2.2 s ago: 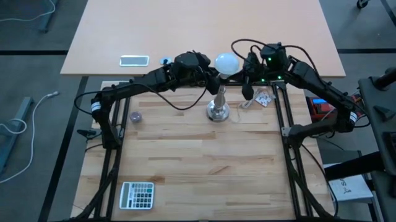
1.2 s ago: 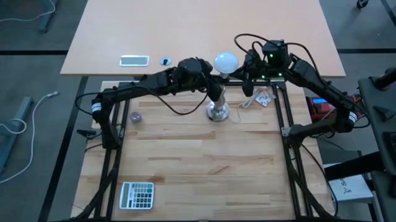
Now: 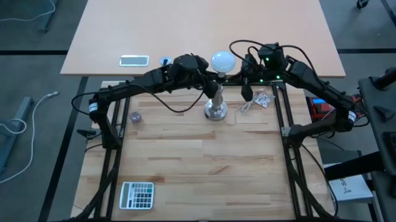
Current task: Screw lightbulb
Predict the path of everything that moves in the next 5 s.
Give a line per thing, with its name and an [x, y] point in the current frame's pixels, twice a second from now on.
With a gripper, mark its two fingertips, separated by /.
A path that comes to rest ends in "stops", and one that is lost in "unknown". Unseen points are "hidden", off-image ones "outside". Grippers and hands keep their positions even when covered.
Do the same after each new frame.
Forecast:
robot's left gripper: [216, 74]/[217, 74] [198, 54]/[199, 55] [209, 48]/[210, 49] [214, 52]/[215, 52] [216, 57]/[217, 57] [218, 61]/[219, 61] [222, 66]/[223, 67] [218, 59]/[218, 60] [216, 50]/[216, 51] [216, 54]/[217, 54] [220, 60]/[220, 61]
robot's right gripper: [229, 79]/[229, 79] [244, 59]/[244, 59] [238, 56]/[238, 56] [232, 62]/[232, 62] [231, 63]/[231, 63] [231, 63]/[231, 63] [230, 59]/[230, 59] [234, 54]/[234, 54] [232, 61]/[232, 61] stops

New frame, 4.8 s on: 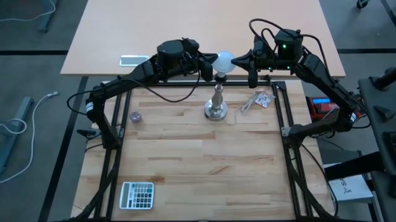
robot's left gripper: [218, 57]/[219, 58] [223, 64]/[223, 65] [215, 46]/[216, 46] [218, 50]/[218, 51] [219, 53]/[220, 54] [222, 58]/[223, 58] [226, 65]/[227, 65] [226, 64]/[227, 64] [219, 53]/[220, 54] [219, 57]/[220, 57] [222, 60]/[222, 60]
robot's right gripper: [231, 61]/[231, 61] [229, 58]/[229, 58] [234, 56]/[234, 56] [233, 60]/[233, 60] [231, 64]/[231, 64] [231, 62]/[231, 62] [230, 57]/[230, 57] [233, 55]/[233, 55] [241, 62]/[241, 62] [237, 68]/[237, 68] [237, 68]/[237, 68]

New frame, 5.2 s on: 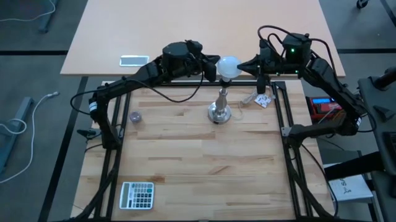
robot's left gripper: [222, 62]/[223, 62] [217, 57]/[217, 58] [223, 62]/[223, 62] [224, 66]/[224, 67] [228, 70]/[228, 71] [222, 61]/[222, 62] [223, 60]/[223, 60] [224, 63]/[225, 63] [228, 71]/[229, 72] [226, 61]/[227, 62] [222, 62]/[222, 63]
robot's right gripper: [235, 68]/[235, 68] [234, 65]/[234, 65] [238, 68]/[238, 68] [232, 67]/[232, 67] [229, 63]/[229, 63] [237, 58]/[237, 58] [238, 70]/[238, 70] [237, 68]/[237, 68] [232, 63]/[232, 63] [239, 62]/[239, 62] [239, 71]/[239, 71]

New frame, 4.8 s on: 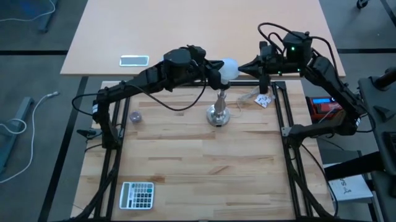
robot's left gripper: [223, 61]/[223, 62] [221, 63]/[222, 63] [222, 65]/[223, 65] [227, 66]/[227, 66] [224, 60]/[224, 61] [219, 58]/[220, 58] [221, 60]/[222, 61] [223, 64]/[224, 64] [229, 72]/[230, 72] [228, 66]/[229, 66] [221, 58]/[222, 59]
robot's right gripper: [239, 69]/[239, 69] [236, 71]/[236, 71] [235, 67]/[235, 67] [235, 65]/[235, 65] [239, 62]/[239, 62] [241, 66]/[241, 66] [238, 72]/[238, 72] [238, 70]/[238, 70] [237, 63]/[237, 63] [242, 61]/[242, 61] [237, 69]/[237, 69]

